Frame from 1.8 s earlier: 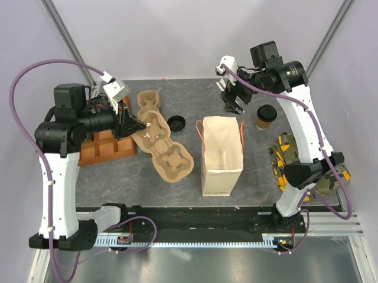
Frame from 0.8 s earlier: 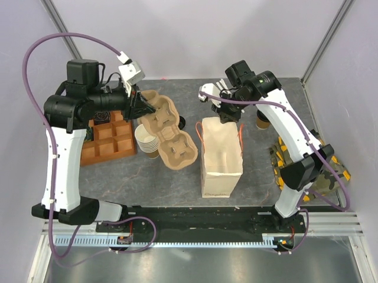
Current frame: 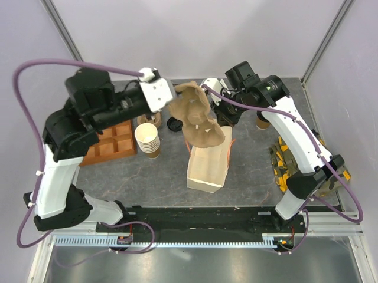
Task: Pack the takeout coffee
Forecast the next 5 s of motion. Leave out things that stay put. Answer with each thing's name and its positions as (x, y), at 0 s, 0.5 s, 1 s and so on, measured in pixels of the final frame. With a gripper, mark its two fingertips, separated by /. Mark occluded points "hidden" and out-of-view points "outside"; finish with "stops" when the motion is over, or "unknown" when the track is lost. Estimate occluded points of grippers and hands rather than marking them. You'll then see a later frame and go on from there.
paper bag with orange handles: (210, 157) (210, 156) (208, 156) (207, 157) (205, 161) stops
brown pulp cup carrier: (196, 116) (208, 132) (208, 146) (207, 159) (205, 166) (204, 167) (203, 167) (203, 167) (202, 167) stops
robot's left gripper: (180, 86)/(181, 89) (199, 106)/(200, 109) (208, 128)/(208, 131) (206, 145)/(206, 147) (207, 148)/(207, 151) (206, 150)/(206, 152) (206, 147)/(206, 150) (208, 147)/(208, 149) (208, 146)/(207, 152) (208, 135)/(208, 147) (206, 123)/(207, 140)
robot's right gripper: (218, 125)/(218, 125) (217, 125)/(217, 125) (216, 126)/(216, 126) (213, 126)/(213, 126) (212, 130)/(212, 130) (213, 132)/(213, 132) (212, 134)/(212, 134) (210, 136)/(210, 136) (209, 137)/(209, 137) (210, 136)/(210, 136) (214, 132)/(214, 132)

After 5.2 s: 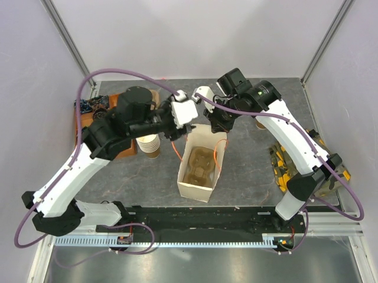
paper bag with orange handles: (203, 163) (205, 151) (211, 145) (229, 134) (229, 137) stops
brown pulp cup carrier: (200, 167) (204, 158) (211, 153) (224, 143) (224, 148) stops
robot's left gripper: (191, 109)/(196, 126) (172, 107)/(181, 118) (170, 118)/(179, 124) (175, 121)/(184, 131) (176, 119)/(184, 129) (175, 113)/(184, 123) (171, 108)/(181, 115) (165, 104)/(176, 110) stops
robot's right gripper: (213, 131)/(213, 131) (216, 118)/(216, 118) (227, 112)/(227, 112) (231, 101)/(231, 101) (227, 102)/(232, 86) (259, 71)/(279, 56) (268, 108)/(286, 101) (264, 111)/(281, 105) (260, 115)/(277, 110) (260, 114)/(274, 110) (262, 117)/(276, 112)

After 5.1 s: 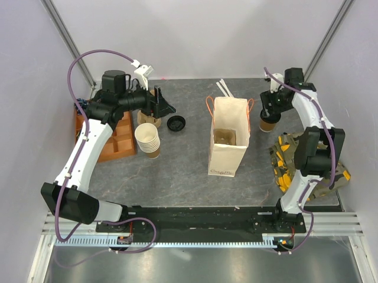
coffee cup with black lid: (269, 120) (276, 120) (281, 92) (259, 77) (199, 110) (171, 161) (174, 168) stops
robot's left gripper: (165, 104)/(175, 110) (165, 105)/(176, 110) (166, 105)/(176, 109) (159, 104)/(169, 106) (134, 103)/(146, 104) (115, 114)/(127, 110) (115, 120)/(128, 117) (117, 120)/(129, 117) (117, 119)/(129, 117) (118, 115)/(130, 114) (122, 109)/(134, 109)
robot's right gripper: (265, 116)/(278, 111) (275, 114)/(286, 112) (283, 97)/(295, 94) (269, 71)/(284, 61) (192, 115)/(197, 96) (172, 169)/(170, 150) (174, 178)/(173, 162) (172, 173)/(173, 158) (171, 175)/(174, 156) (168, 102)/(179, 76) (227, 76)/(244, 59)

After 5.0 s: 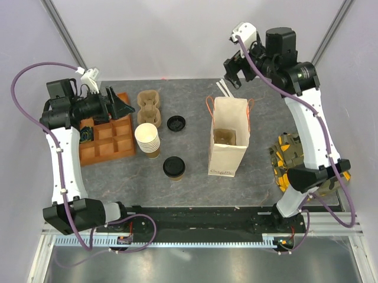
paper bag with orange handles: (229, 137) (229, 137) (229, 137) (230, 141) (230, 146) (230, 152) (233, 154) (238, 158) (239, 158) (240, 161) (239, 163)
brown pulp cup carrier: (224, 148) (224, 148) (224, 148) (224, 151) (224, 154) (224, 159) (227, 161) (232, 165) (233, 165) (233, 168) (233, 170)
robot's left gripper: (121, 109)/(134, 109) (126, 108)/(138, 109) (137, 113)/(149, 116) (134, 113)/(149, 117) (160, 138)/(168, 154) (167, 149)/(172, 169) (173, 153)/(176, 172) (174, 155)/(177, 174) (175, 157)/(177, 175) stops
robot's right gripper: (226, 76)/(242, 58) (230, 96)/(238, 83) (234, 104)/(238, 96) (235, 108)/(235, 108) (236, 112)/(236, 112) (232, 117)/(232, 117) (237, 119)/(237, 119) (239, 125)/(239, 125) (241, 125)/(241, 125) stops

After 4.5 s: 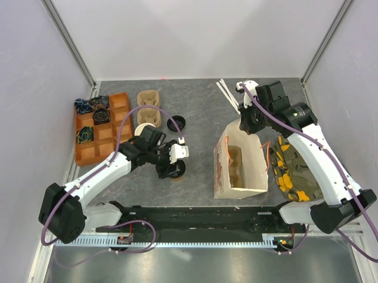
paper bag with orange handles: (240, 161) (239, 163) (238, 165) (237, 166) (237, 166) (237, 165) (236, 161) (235, 161) (232, 163) (228, 162) (227, 158)
brown pulp cup carrier: (233, 168) (233, 170) (232, 172) (232, 173) (232, 173) (232, 172) (232, 168) (230, 167) (228, 167) (224, 167) (222, 165)
coffee cup with black lid: (175, 168) (175, 168) (175, 168) (175, 169) (174, 171) (174, 167) (181, 140) (190, 113) (212, 123) (226, 134) (228, 131)
robot's left gripper: (176, 159)/(177, 174) (175, 159)/(177, 174) (176, 159)/(177, 174) (176, 159)/(177, 174) (175, 161)/(176, 175) (174, 161)/(175, 175) (179, 136)/(182, 153) (180, 94)/(186, 115) (209, 107)/(209, 133) (225, 124)/(223, 150) (228, 117)/(226, 144)
robot's right gripper: (241, 127)/(241, 127) (243, 127)/(243, 127) (242, 129)/(243, 129) (233, 130)/(248, 122) (237, 136)/(247, 125) (240, 136)/(246, 128) (242, 125)/(242, 125) (237, 126)/(237, 126) (235, 126)/(235, 126) (234, 124)/(234, 124) (235, 122)/(235, 122)

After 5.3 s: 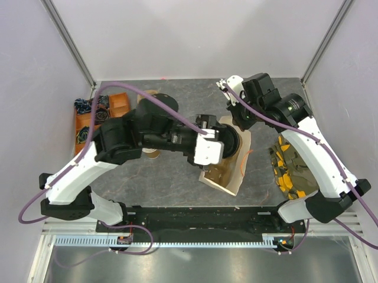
paper bag with orange handles: (227, 157) (222, 159) (218, 160) (212, 164) (214, 167) (216, 168) (216, 169) (208, 157) (204, 159) (200, 167) (196, 175)
brown pulp cup carrier: (222, 166) (222, 164) (223, 163) (221, 164) (217, 169) (216, 172) (216, 172) (212, 158) (209, 164) (205, 173) (202, 177)
coffee cup with black lid: (225, 141) (222, 147) (218, 153) (215, 156) (209, 159) (207, 160) (206, 160) (204, 153) (203, 156) (203, 161) (203, 165)
robot's left gripper: (226, 130)/(223, 155) (224, 138)/(219, 160) (227, 153)/(220, 173) (220, 149)/(215, 169) (209, 153)/(206, 173) (210, 155)/(206, 175) (209, 154)/(205, 174) (205, 144)/(204, 164) (204, 150)/(204, 169) (203, 152)/(203, 171) (203, 159)/(203, 177)
robot's right gripper: (234, 122)/(234, 122) (232, 127)/(232, 127) (231, 130)/(231, 130) (234, 139)/(234, 139) (232, 149)/(245, 141) (223, 142)/(230, 122) (214, 139)/(214, 135) (219, 130)/(219, 130) (216, 143)/(216, 143) (212, 145)/(212, 145) (210, 152)/(210, 152)

